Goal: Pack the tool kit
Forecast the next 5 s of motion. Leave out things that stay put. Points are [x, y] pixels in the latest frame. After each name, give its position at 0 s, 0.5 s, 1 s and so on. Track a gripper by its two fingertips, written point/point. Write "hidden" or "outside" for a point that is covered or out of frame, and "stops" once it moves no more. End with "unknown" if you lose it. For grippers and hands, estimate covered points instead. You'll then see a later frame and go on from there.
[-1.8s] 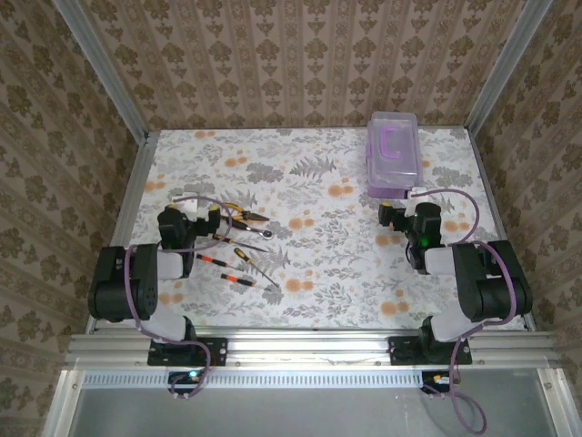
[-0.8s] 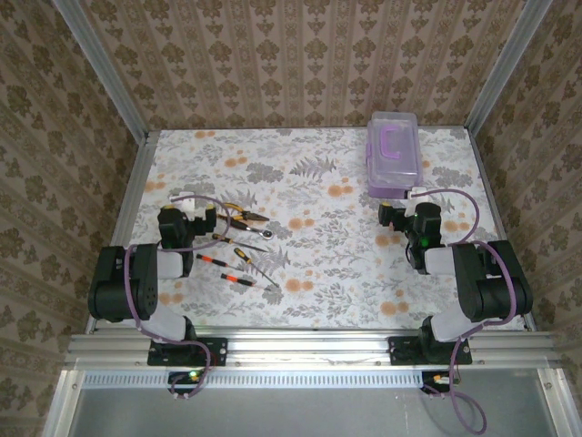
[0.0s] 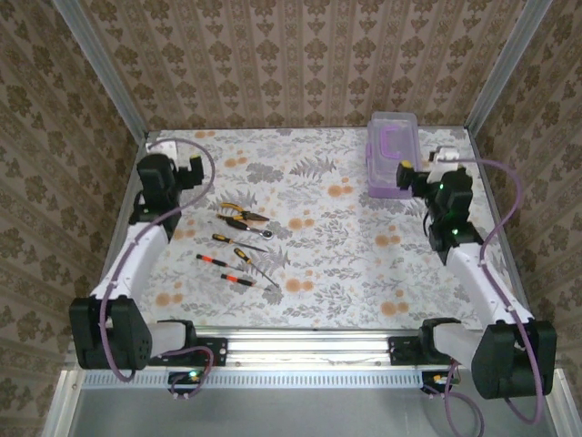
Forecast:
purple toolbox with clear lid: [395, 155] [395, 155] [394, 156] [379, 173] [365, 189] [352, 216] [350, 219] [350, 215] [349, 210] [348, 207] [347, 206]
robot's left gripper: [155, 163]/[191, 160] [166, 178]/[200, 175] [169, 184]/[202, 181] [172, 188]/[206, 185] [206, 186]/[238, 187] [273, 210]/[297, 209] [303, 218]/[313, 213] [309, 216]/[319, 210] [317, 210]/[325, 205] [315, 207]/[324, 201] [316, 203]/[324, 198]
robot's right gripper: [407, 163]/[444, 164] [402, 131]/[431, 134] [392, 141]/[416, 145] [389, 146]/[410, 148] [364, 179]/[386, 181] [352, 212]/[374, 213] [351, 209]/[372, 212] [353, 205]/[372, 209] [354, 202]/[370, 207] stops

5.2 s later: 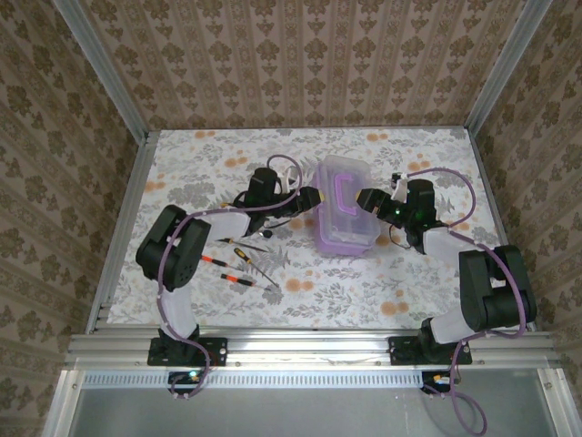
purple toolbox with clear lid: [347, 206] [342, 212] [340, 214] [340, 214] [340, 215] [340, 215] [339, 208] [338, 202] [336, 200] [331, 202] [330, 204]
robot's left gripper: [314, 203]/[324, 198] [330, 189]/[339, 188] [299, 203]/[308, 200] [295, 219]/[305, 216] [299, 218]/[308, 214] [300, 218]/[309, 214] [302, 217]/[314, 212] [305, 203]/[318, 199] [306, 192]/[321, 189] [311, 185]/[326, 182] [327, 176]/[341, 176]
robot's right gripper: [356, 199]/[369, 206] [352, 207]/[366, 212] [351, 207]/[374, 215] [346, 208]/[372, 212] [343, 211]/[369, 214] [335, 210]/[364, 210] [341, 207]/[363, 208] [342, 196]/[356, 201] [344, 197]/[355, 205] [345, 203]/[358, 213] [352, 230]/[373, 240]

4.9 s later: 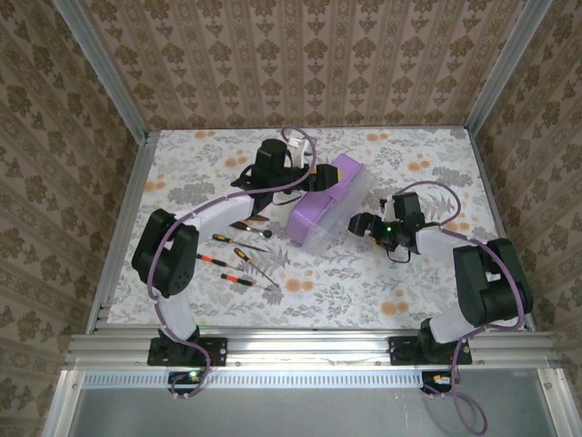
robot's left gripper: [327, 175]/[341, 175] [323, 179]/[336, 179] [311, 189]/[325, 188] [309, 193]/[324, 192] [311, 195]/[327, 195] [313, 194]/[331, 196] [316, 192]/[335, 195] [314, 190]/[336, 195] [314, 191]/[336, 199] [314, 191]/[332, 198] [317, 191]/[329, 196]
robot's right gripper: [350, 227]/[370, 237] [352, 222]/[375, 232] [350, 202]/[373, 210] [351, 198]/[374, 207] [361, 198]/[384, 208] [354, 201]/[370, 211] [354, 198]/[368, 208] [347, 201]/[363, 209] stops

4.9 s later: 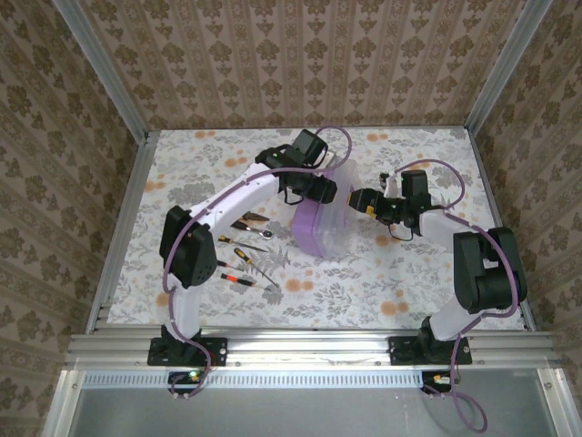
robot's left gripper: [316, 191]/[330, 197] [316, 191]/[329, 195] [316, 189]/[327, 191] [316, 189]/[324, 190] [316, 188]/[321, 188] [314, 188]/[317, 188] [313, 188]/[314, 188] [313, 189]/[313, 189] [310, 189]/[310, 189] [303, 191]/[311, 191] [293, 195]/[310, 194]

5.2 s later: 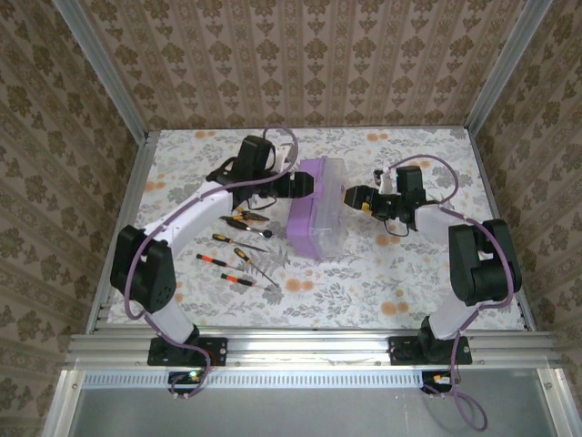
robot's left gripper: [295, 187]/[313, 187] [296, 193]/[313, 193] [295, 193]/[313, 193] [295, 193]/[314, 194] [300, 193]/[318, 194] [304, 193]/[322, 194] [307, 193]/[325, 193] [305, 192]/[324, 194] [301, 192]/[322, 196] [307, 190]/[326, 192] [310, 188]/[328, 187]
robot's right gripper: [343, 198]/[359, 206] [342, 188]/[358, 196] [340, 186]/[356, 194] [338, 178]/[354, 185] [325, 178]/[342, 184] [325, 184]/[341, 190] [326, 183]/[339, 188] stops

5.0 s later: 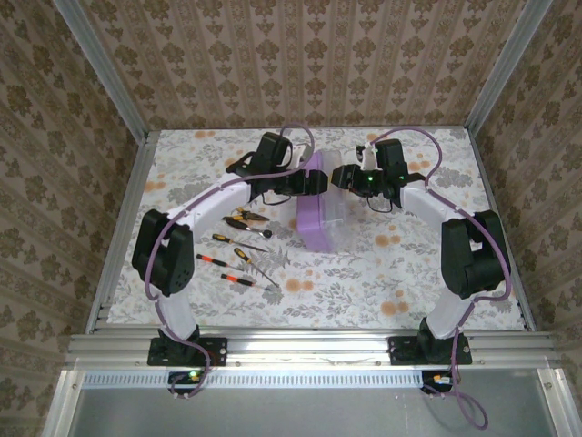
robot's left gripper: [310, 188]/[328, 187] [310, 186]/[326, 183] [311, 183]/[325, 180] [310, 182]/[323, 178] [312, 179]/[325, 176] [304, 180]/[317, 177] [298, 185]/[312, 182] [300, 185]/[313, 182] [300, 185]/[313, 183] [293, 186]/[307, 185] [292, 189]/[306, 187]

